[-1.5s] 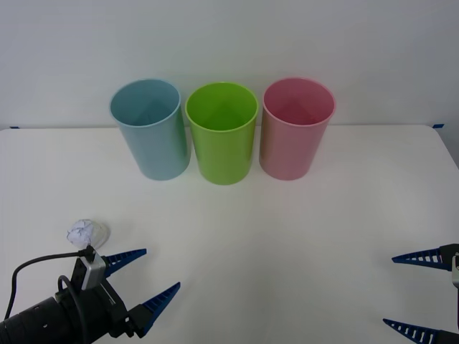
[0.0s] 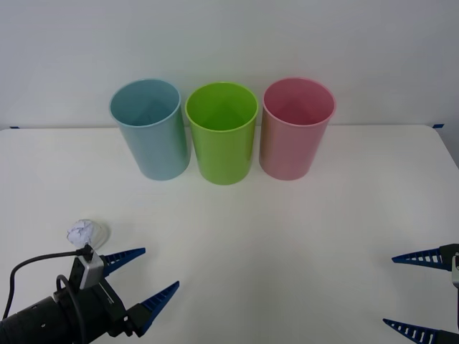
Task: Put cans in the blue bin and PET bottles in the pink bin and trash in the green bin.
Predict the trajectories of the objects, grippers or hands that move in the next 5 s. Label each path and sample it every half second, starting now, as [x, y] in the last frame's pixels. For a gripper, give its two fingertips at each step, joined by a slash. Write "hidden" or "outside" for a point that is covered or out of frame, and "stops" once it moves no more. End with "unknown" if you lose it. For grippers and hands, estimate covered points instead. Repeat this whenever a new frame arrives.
robot's left gripper: [176, 283]/[145, 252] [166, 281]/[133, 253] [141, 257]/[105, 240] [120, 240]/[84, 233] [104, 229]/[65, 224] [100, 230]/[61, 225] [101, 232]/[63, 226] [103, 234]/[65, 227] [110, 234]/[73, 228] [109, 233]/[78, 228] [96, 234]/[87, 232]

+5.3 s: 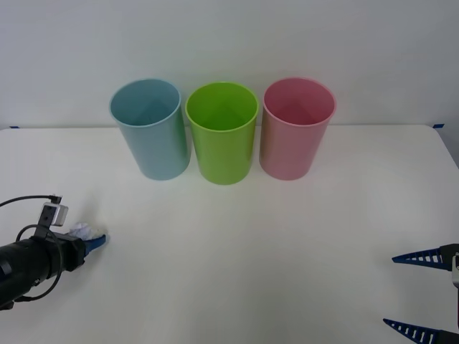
crumpled white paper ball: [86, 236] [99, 232] [106, 206] [113, 157] [120, 107] [155, 80] [181, 70] [198, 63] [199, 68] [202, 75] [208, 78]
robot's left gripper: [102, 236]/[93, 234] [118, 232]/[111, 228] [124, 208]/[118, 202] [126, 165]/[120, 159] [142, 105]/[135, 99] [176, 77]/[168, 73] [205, 66]/[196, 63] [217, 59]/[207, 57] [217, 67]/[207, 65] [216, 75]/[206, 74] [222, 77]/[212, 76]

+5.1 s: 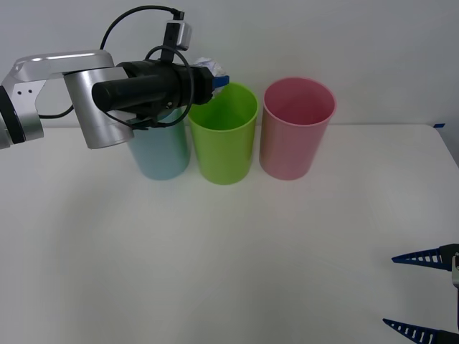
robot's left gripper: [223, 78]/[213, 76] [223, 78]/[213, 76] [233, 80]/[195, 71] [233, 78]/[194, 68] [253, 48]/[217, 40] [228, 4]/outside [167, 24]/[140, 6] [131, 70]/[107, 47] [127, 138]/[106, 109] [131, 208]/[113, 174] [132, 249]/[115, 209]

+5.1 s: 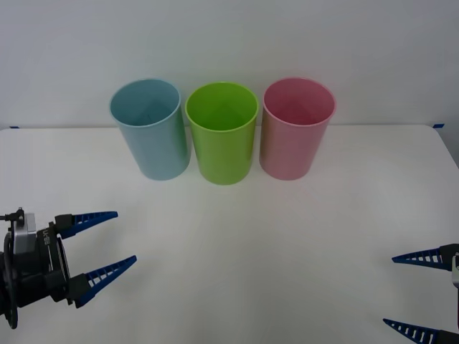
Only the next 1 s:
robot's left gripper: [133, 258]/[116, 217] [130, 279]/[112, 234] [127, 288]/[108, 242]

